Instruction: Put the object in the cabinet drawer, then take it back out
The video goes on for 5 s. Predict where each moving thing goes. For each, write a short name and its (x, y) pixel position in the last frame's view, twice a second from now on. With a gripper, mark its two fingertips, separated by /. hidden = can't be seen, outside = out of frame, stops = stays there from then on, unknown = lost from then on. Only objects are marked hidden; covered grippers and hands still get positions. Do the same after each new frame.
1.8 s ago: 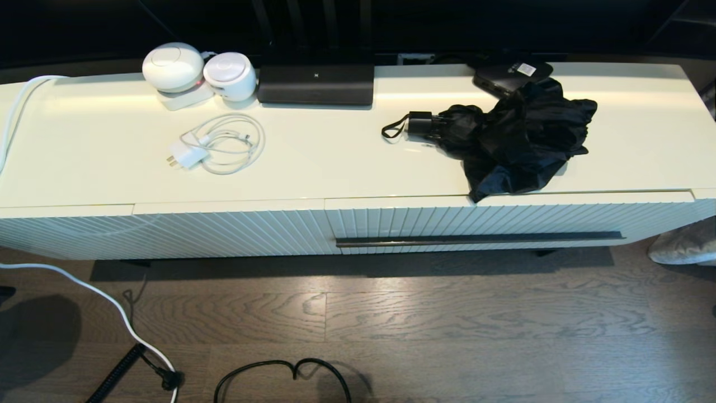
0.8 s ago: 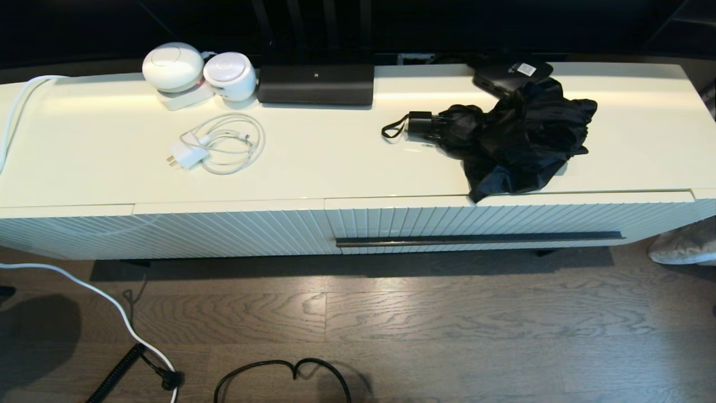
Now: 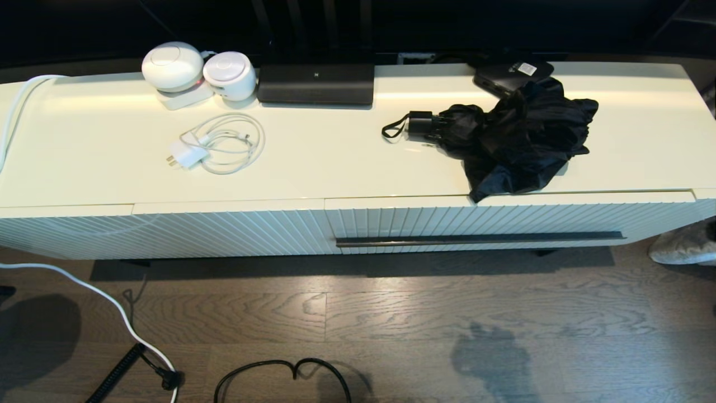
robot's right gripper: (704, 233)/(705, 231) (595, 256)/(595, 254) (517, 260)/(517, 258) (496, 270)/(496, 269) (484, 265)/(484, 263) (484, 285)/(488, 257) (471, 297)/(478, 252) (473, 309)/(475, 259) (469, 297)/(471, 248) (464, 288)/(467, 241) (464, 284)/(467, 237)

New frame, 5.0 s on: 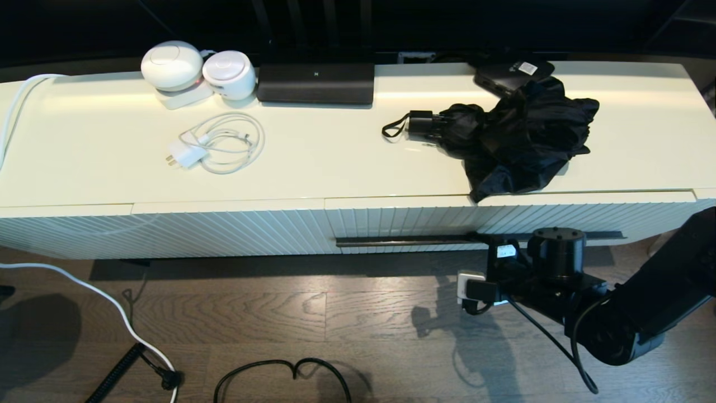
cream drawer with black handle: (489, 169) (489, 169) (490, 173) (493, 184) (495, 195) (497, 203) stops
robot's right gripper: (464, 284)/(467, 237) (463, 284)/(466, 238) (468, 295)/(469, 247) (472, 310)/(471, 260) (479, 327)/(475, 275) (490, 336)/(487, 281) (511, 315)/(512, 292) (549, 262)/(550, 261) (546, 228)/(546, 226) (533, 220)/(533, 218) (505, 224)/(505, 223)

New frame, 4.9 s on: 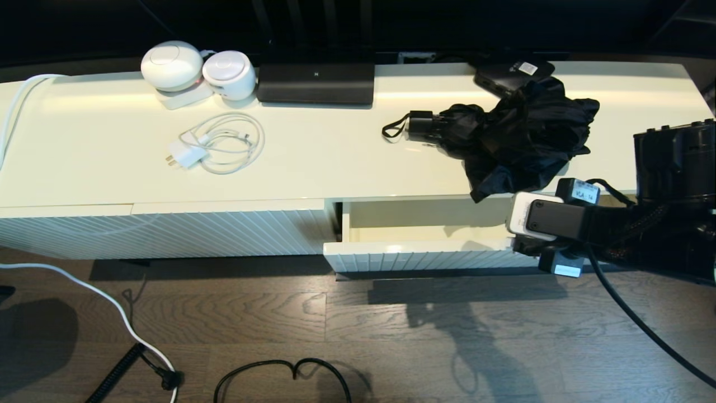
cream drawer with black handle: (497, 203) (497, 203) (497, 203) (497, 204) (499, 214) (503, 237) (508, 262) (512, 282) (512, 290) stops
robot's right gripper: (508, 225)/(508, 223) (491, 219)/(492, 218) (489, 214)/(489, 213) (490, 223)/(491, 222) (497, 250)/(497, 248) (508, 291)/(508, 289) (528, 323)/(528, 321) (542, 357)/(542, 355) (551, 372)/(551, 370) (549, 339)/(549, 337) (550, 270)/(551, 268)

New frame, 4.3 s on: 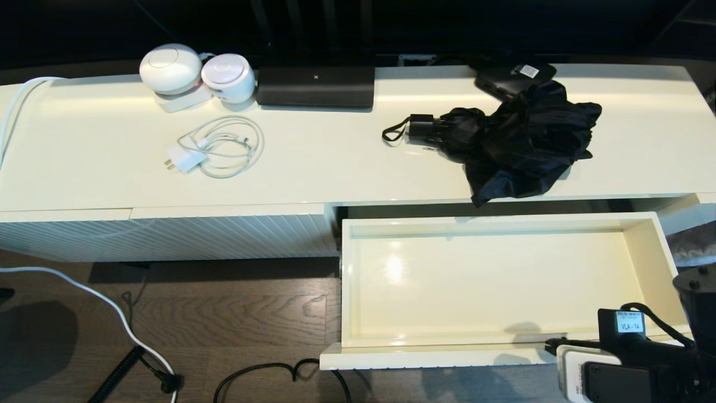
robot's right gripper: (550, 356)/(550, 355) (547, 292)/(548, 290) (549, 215)/(550, 213) (519, 165)/(521, 159) (513, 195)/(520, 148) (535, 205)/(540, 139) (522, 180)/(527, 110) (515, 168)/(518, 104) (509, 166)/(512, 105) (505, 164)/(508, 117) (505, 161)/(507, 133)

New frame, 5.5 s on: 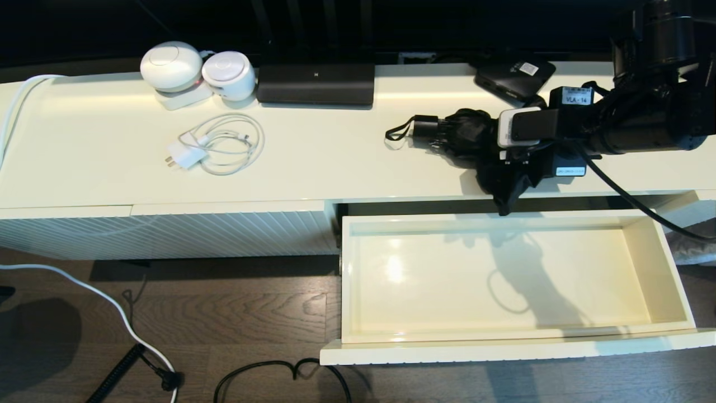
black folding umbrella: (516, 144) (542, 153) (566, 218) (560, 249) (533, 253) (507, 258) (492, 263) (486, 268) stops
robot's right gripper: (517, 159)/(519, 132) (548, 171)/(551, 140) (576, 233)/(577, 200) (577, 280)/(576, 249) (538, 283)/(538, 255) (505, 272)/(506, 247) (503, 280)/(504, 241) (516, 272)/(520, 216) (559, 269)/(566, 197) (591, 279)/(593, 253) (562, 329)/(562, 327)

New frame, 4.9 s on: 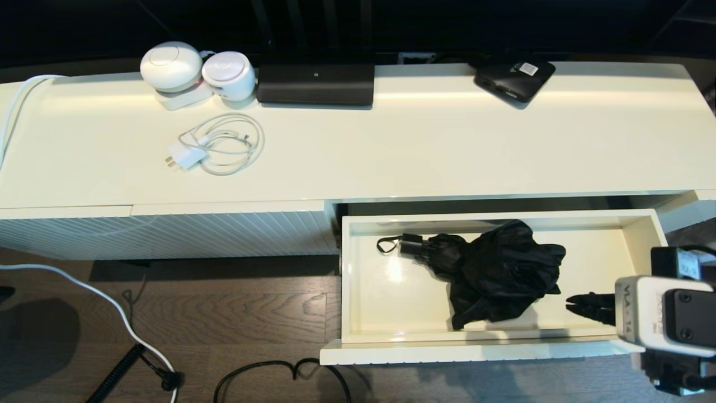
black folding umbrella: (486, 270) (486, 270) (486, 270) (486, 270) (486, 270) (485, 268) (483, 264) (483, 258) (482, 248) (479, 237) (476, 224)
cream drawer with black handle: (510, 287) (510, 287) (510, 287) (510, 287) (510, 287) (509, 284) (509, 280) (508, 273) (506, 261) (505, 249) (502, 233)
robot's right gripper: (567, 310)/(567, 308) (556, 361)/(556, 359) (549, 395)/(548, 393) (526, 393)/(526, 391) (518, 372)/(518, 370) (520, 368)/(519, 366) (510, 362)/(510, 361) (510, 351)/(510, 350) (509, 333)/(510, 331) (510, 318)/(511, 316) (505, 299)/(505, 298)

